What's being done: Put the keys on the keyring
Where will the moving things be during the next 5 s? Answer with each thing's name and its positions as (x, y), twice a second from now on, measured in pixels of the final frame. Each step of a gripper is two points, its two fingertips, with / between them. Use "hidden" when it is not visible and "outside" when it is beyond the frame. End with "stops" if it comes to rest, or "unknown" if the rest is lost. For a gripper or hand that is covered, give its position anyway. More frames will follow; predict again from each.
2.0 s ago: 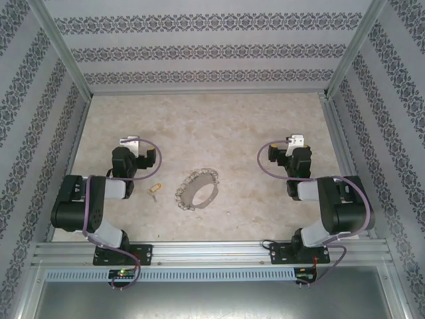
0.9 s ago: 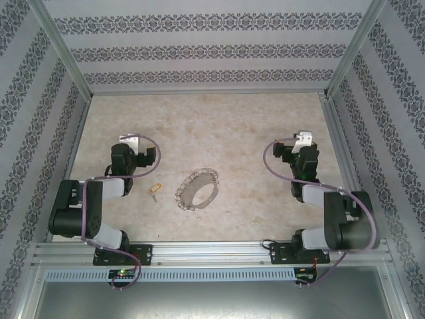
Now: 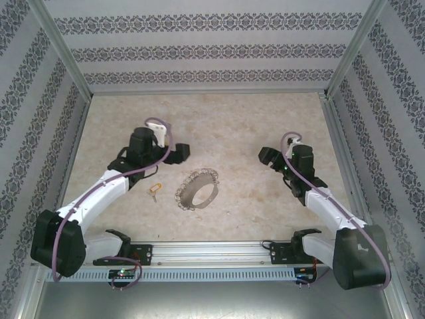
robot's left gripper: (168, 144)/(187, 147) (201, 175)/(210, 181) (212, 180)/(218, 184) (213, 180)/(218, 184) (215, 178)/(220, 182) (215, 178)/(220, 182) (214, 179)/(218, 183) (213, 180)/(218, 184) (216, 179)/(218, 182) (217, 180)/(218, 180) (218, 178)/(218, 178)
robot's right gripper: (263, 150)/(278, 157) (252, 160)/(267, 167) (251, 159)/(265, 168) (251, 161)/(265, 169) (251, 161)/(265, 169) (251, 161)/(265, 169) (251, 161)/(265, 170) (251, 161)/(265, 170) (251, 161)/(265, 170) (250, 161)/(266, 170) (235, 168)/(247, 171)

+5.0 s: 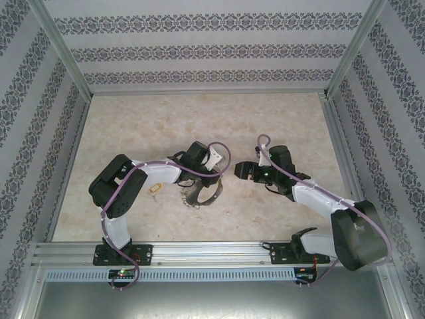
metal keyring plate with small rings: (202, 185) (207, 179) (204, 161) (203, 152) (203, 151) stops
robot's left gripper: (218, 178)/(218, 178) (220, 163)/(220, 163) (206, 143)/(206, 143) (197, 135)/(198, 135) (196, 134)/(196, 134) (196, 133)/(196, 133) stops
robot's right gripper: (235, 169)/(247, 171) (217, 180)/(229, 179) (189, 187)/(201, 184) (160, 190)/(170, 186) (150, 191)/(159, 186) (156, 187)/(157, 187) (182, 191)/(182, 191) (165, 190)/(172, 185) (156, 190)/(161, 185) (152, 191)/(157, 185) (153, 191)/(157, 187)

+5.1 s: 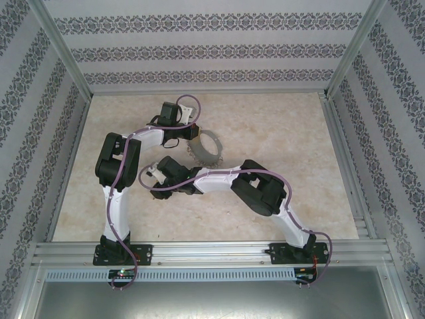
metal keyring plate with small rings: (205, 148) (205, 148) (208, 157) (211, 167) (213, 170) (215, 169) (217, 169) (218, 169) (221, 170) (223, 171) (225, 172)
key with yellow tag: (156, 189) (172, 190) (214, 175) (247, 162) (250, 160) (243, 161) (235, 158) stops
robot's left gripper: (198, 131)/(198, 131) (198, 131)/(199, 131) (206, 137)/(206, 137) (215, 148)/(215, 148) (221, 153)/(221, 153) (224, 154)/(224, 154) stops
robot's right gripper: (154, 191)/(158, 187) (169, 191)/(169, 191) (214, 172)/(214, 172) (251, 155)/(251, 155) (250, 158)/(250, 158) (239, 160)/(239, 160) (235, 156)/(235, 156) (232, 154)/(232, 154) stops

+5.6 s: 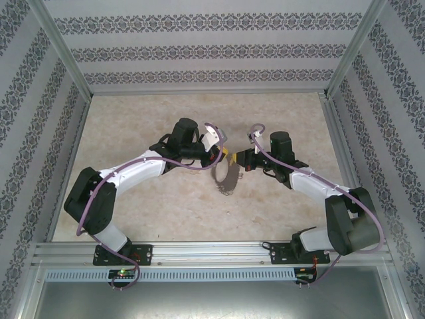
key with yellow tag: (234, 159) (239, 157) (243, 157) (252, 160) (254, 161) (249, 165) (241, 170) stops
robot's left gripper: (227, 154)/(227, 154) (217, 141)/(224, 149) (205, 128)/(223, 135) (210, 147)/(218, 149) (206, 160)/(213, 165) (206, 157)/(216, 163) (206, 152)/(217, 153) (203, 158)/(214, 158) (209, 168)/(220, 170) (214, 165)/(225, 168) (211, 157)/(218, 158)
robot's right gripper: (233, 156)/(233, 156) (237, 154)/(237, 154) (244, 152)/(245, 152) (255, 157)/(255, 157) (255, 158)/(256, 158) (254, 162)/(254, 162) (245, 166)/(246, 166) stops

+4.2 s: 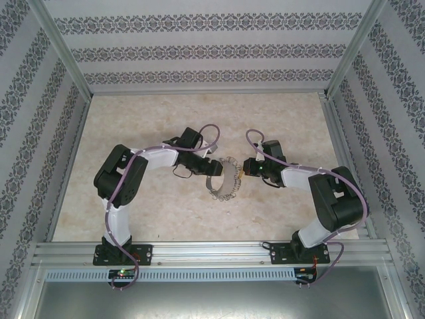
robot's left gripper: (212, 173)/(222, 174) (215, 153)/(225, 155) (212, 161)/(220, 162) (213, 163)/(221, 164) (214, 161)/(220, 162) (206, 160)/(216, 161) (206, 156)/(216, 157) (207, 158)/(216, 156) (208, 160)/(215, 156) (211, 160)/(216, 157) (211, 160)/(216, 157)

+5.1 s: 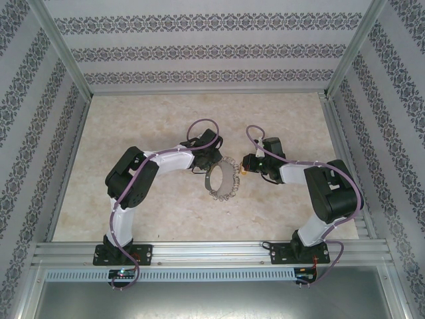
metal keyring plate with small rings: (222, 179) (222, 179) (222, 178) (219, 158) (211, 144) (200, 153) (200, 160) (202, 163) (203, 164) (204, 168) (208, 175)
key with yellow tag: (243, 171) (243, 170) (243, 167) (247, 159) (250, 155) (251, 158) (246, 160) (239, 164) (228, 172) (222, 173) (222, 164)
robot's left gripper: (211, 160)/(216, 157) (213, 160)/(215, 159) (215, 160)/(215, 160) (219, 142)/(219, 142) (215, 120)/(216, 120) (204, 164)/(204, 164) (211, 169)/(225, 169) (199, 123)/(216, 123) (203, 143)/(217, 145) (199, 150)/(214, 152) (201, 164)/(216, 163)
robot's right gripper: (244, 161)/(244, 161) (243, 161)/(243, 161) (243, 161)/(243, 161) (247, 152)/(247, 152) (251, 150)/(251, 150) (252, 153)/(252, 153) (252, 153)/(252, 153) (245, 157)/(245, 157) (224, 174)/(224, 174) (223, 165)/(223, 165) (220, 153)/(220, 153)

